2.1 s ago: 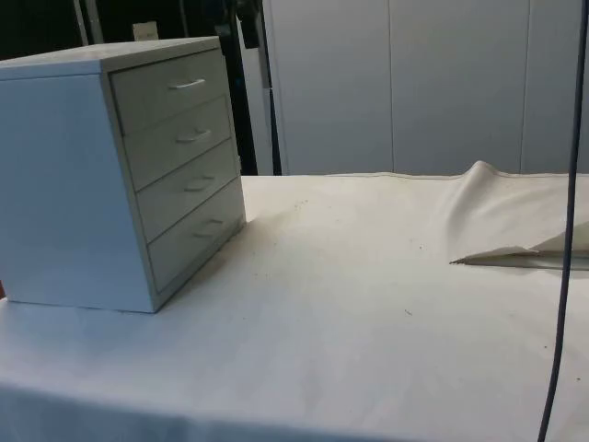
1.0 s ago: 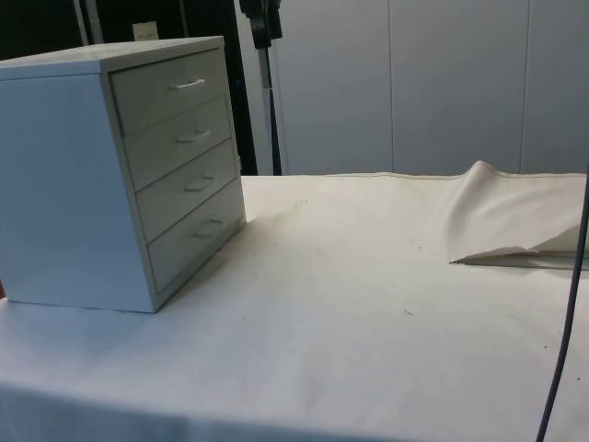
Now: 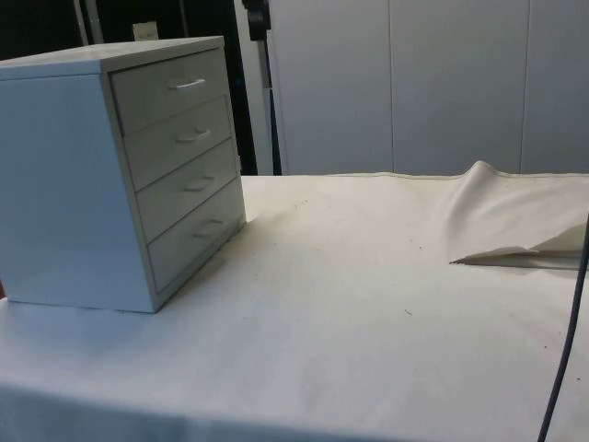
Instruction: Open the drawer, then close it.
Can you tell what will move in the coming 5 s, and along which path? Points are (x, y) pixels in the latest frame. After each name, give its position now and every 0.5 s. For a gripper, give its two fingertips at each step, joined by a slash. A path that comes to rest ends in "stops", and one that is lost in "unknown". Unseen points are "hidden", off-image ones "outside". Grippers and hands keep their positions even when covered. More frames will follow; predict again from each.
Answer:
black two-finger gripper: (263, 29)/(258, 40) (258, 29)/(260, 38) (252, 29)/(263, 38) (248, 29)/(266, 37) (246, 33)/(272, 41) (242, 36)/(275, 43) (236, 35)/(274, 43) (230, 37)/(276, 45) (226, 47)/(277, 52) (221, 56)/(276, 63) (221, 63)/(279, 70)

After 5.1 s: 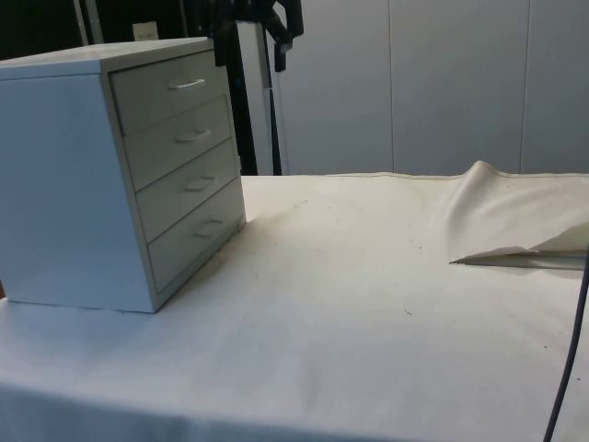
black two-finger gripper: (221, 64)/(280, 71) (213, 61)/(271, 71) (204, 58)/(261, 71) (197, 57)/(253, 73) (190, 69)/(248, 85) (185, 78)/(244, 95) (188, 80)/(247, 97) (191, 82)/(249, 99) (191, 83)/(249, 102) (189, 86)/(248, 105) (196, 93)/(232, 105)

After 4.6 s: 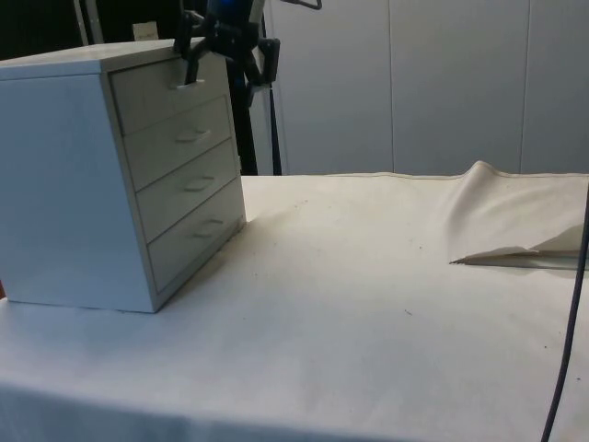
white metal drawer: (120, 88) (127, 90) (137, 88) (147, 86) (150, 88) (156, 91) (169, 92) (188, 93) (203, 92) (214, 91) (221, 91)
black two-finger gripper: (189, 87)/(248, 106) (197, 94)/(228, 105) (209, 94)/(220, 99) (218, 88)/(226, 91) (222, 92)/(229, 95) (228, 97)/(235, 100) (239, 99)/(247, 101) (260, 100)/(268, 103) (277, 99)/(285, 102) (291, 97)/(299, 100) (298, 97)/(306, 100)

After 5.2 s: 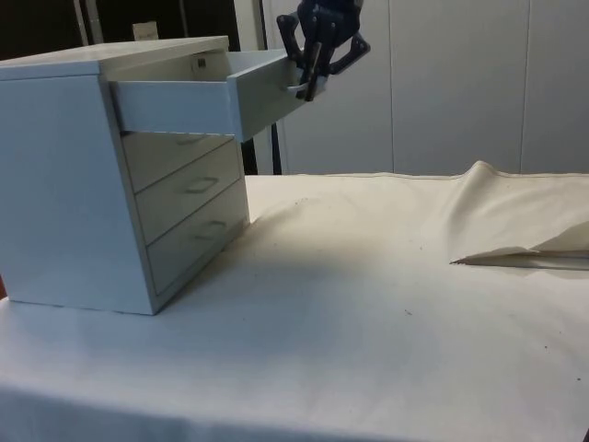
white metal drawer: (223, 91) (229, 88) (229, 88) (225, 103) (222, 112) stops
black two-finger gripper: (300, 98)/(308, 100) (306, 95)/(314, 98) (306, 95)/(314, 98) (291, 83)/(333, 98) (285, 81)/(349, 103) (294, 96)/(356, 119) (299, 99)/(361, 123) (300, 115)/(357, 137) (318, 133)/(332, 138) (312, 127)/(318, 130) (298, 126)/(303, 129)

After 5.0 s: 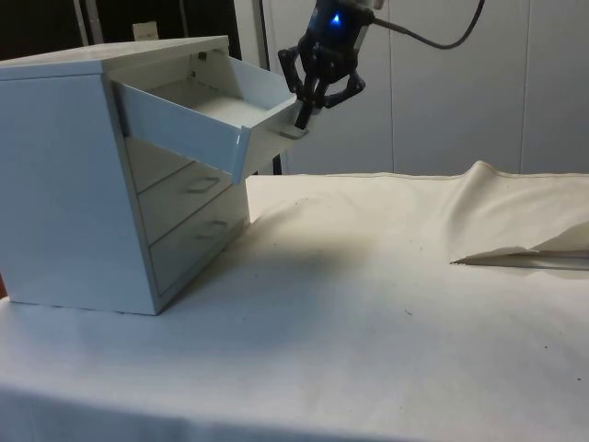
white metal drawer: (222, 112) (221, 111) (216, 103) (211, 94) (204, 89) (190, 87) (169, 87) (151, 88) (132, 89) (121, 88) (121, 88)
black two-finger gripper: (298, 126)/(303, 129) (293, 118)/(297, 121) (285, 103)/(290, 106) (279, 87)/(283, 89) (271, 76)/(276, 79) (258, 69)/(262, 72) (237, 68)/(241, 70) (218, 69)/(222, 72) (199, 71)/(204, 73) (190, 70)/(194, 73) (204, 68)/(209, 71)

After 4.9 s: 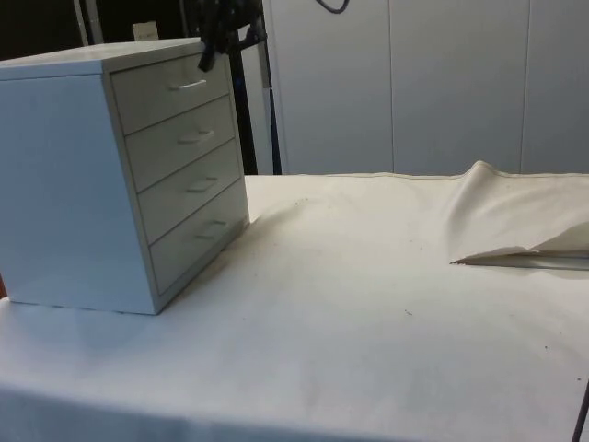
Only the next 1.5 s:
black two-finger gripper: (201, 68)/(205, 71) (220, 68)/(225, 71) (218, 65)/(231, 74) (202, 46)/(254, 79)

